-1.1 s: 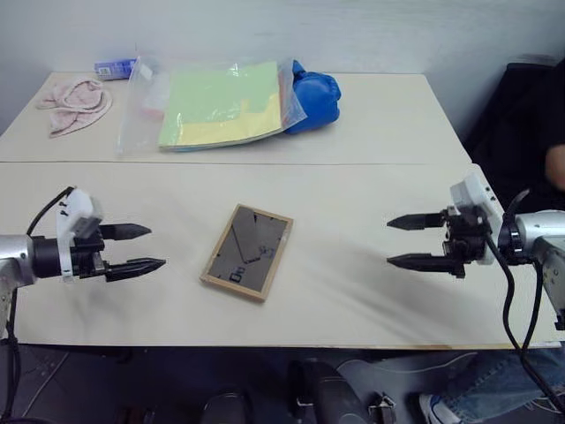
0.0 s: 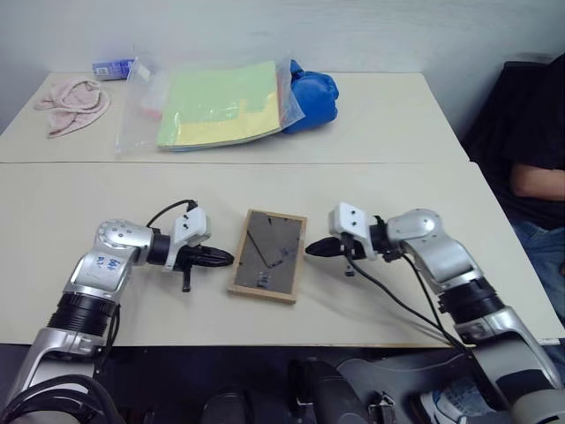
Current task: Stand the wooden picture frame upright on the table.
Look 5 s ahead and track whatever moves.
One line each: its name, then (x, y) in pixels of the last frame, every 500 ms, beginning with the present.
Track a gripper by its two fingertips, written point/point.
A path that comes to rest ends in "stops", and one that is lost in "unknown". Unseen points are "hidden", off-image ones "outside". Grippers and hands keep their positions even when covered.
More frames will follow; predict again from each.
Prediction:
wooden picture frame: (270, 255) (270, 254) (272, 254) (269, 246) (265, 231) (271, 223) (264, 216) (258, 210) (261, 213) (271, 218) (264, 217)
left gripper: (231, 261)/(234, 258) (224, 262)/(229, 265) (254, 274)/(258, 270) (267, 275)/(273, 270) (264, 266)/(269, 260) (267, 260)/(273, 255) (263, 255)/(267, 249) (259, 250)/(263, 245) (261, 252)/(265, 247) (268, 258)/(273, 252) (231, 240)/(237, 239)
right gripper: (305, 249)/(305, 251) (307, 253)/(307, 255) (304, 262)/(304, 264) (301, 252)/(301, 259) (293, 207)/(288, 234) (274, 202)/(265, 239) (287, 203)/(281, 209) (297, 203)/(294, 186) (296, 198)/(294, 190) (288, 193)/(287, 184) (278, 196)/(276, 192)

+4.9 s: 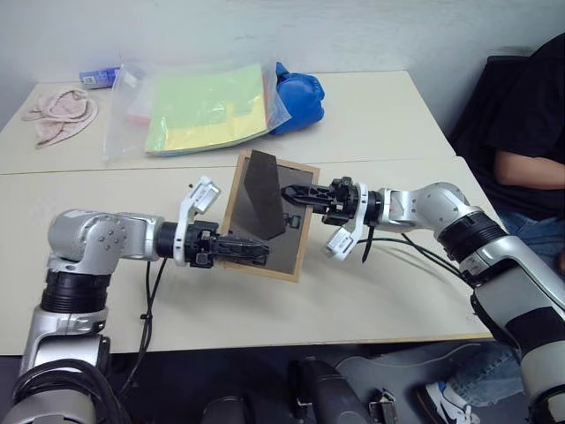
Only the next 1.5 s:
wooden picture frame: (269, 216) (266, 213) (267, 208) (284, 211)
left gripper: (265, 256)/(269, 251) (210, 228)/(224, 243) (184, 213)/(207, 246) (192, 211)/(213, 245)
right gripper: (282, 195)/(281, 191) (278, 213)/(274, 212) (277, 233)/(272, 238) (331, 227)/(328, 253)

